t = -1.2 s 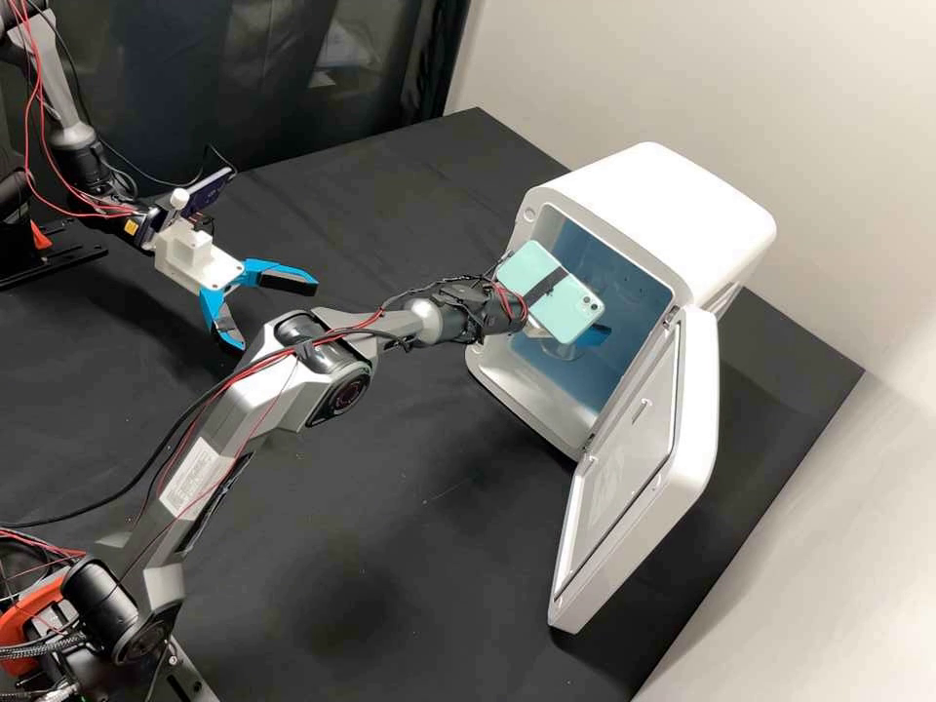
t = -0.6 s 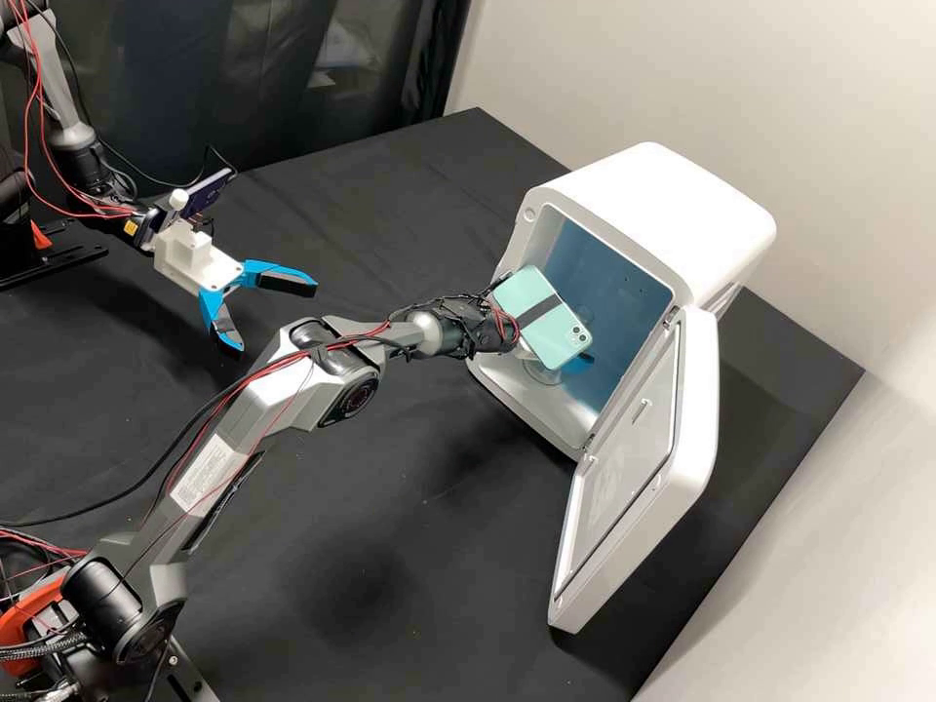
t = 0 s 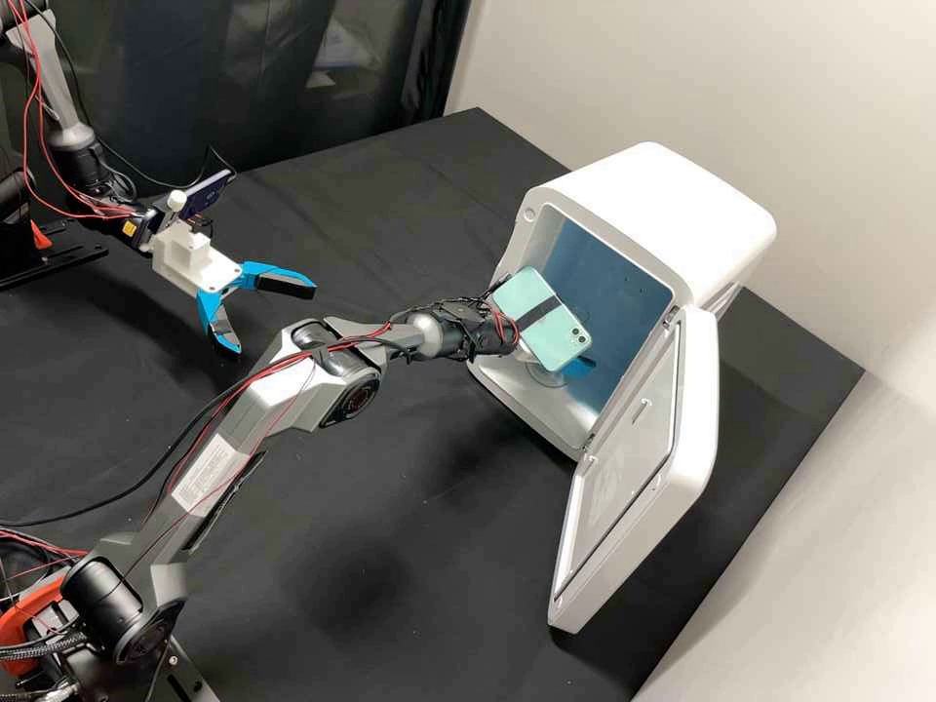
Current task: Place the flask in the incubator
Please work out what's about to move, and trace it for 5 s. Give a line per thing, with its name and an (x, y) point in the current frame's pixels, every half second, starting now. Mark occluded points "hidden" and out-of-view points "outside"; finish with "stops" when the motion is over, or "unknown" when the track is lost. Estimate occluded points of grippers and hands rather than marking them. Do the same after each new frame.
robot's right gripper: (572, 364) (574, 363) (569, 364) (542, 361) (532, 368) (540, 364) (563, 382) (571, 387) (559, 390) (535, 378) (534, 383)

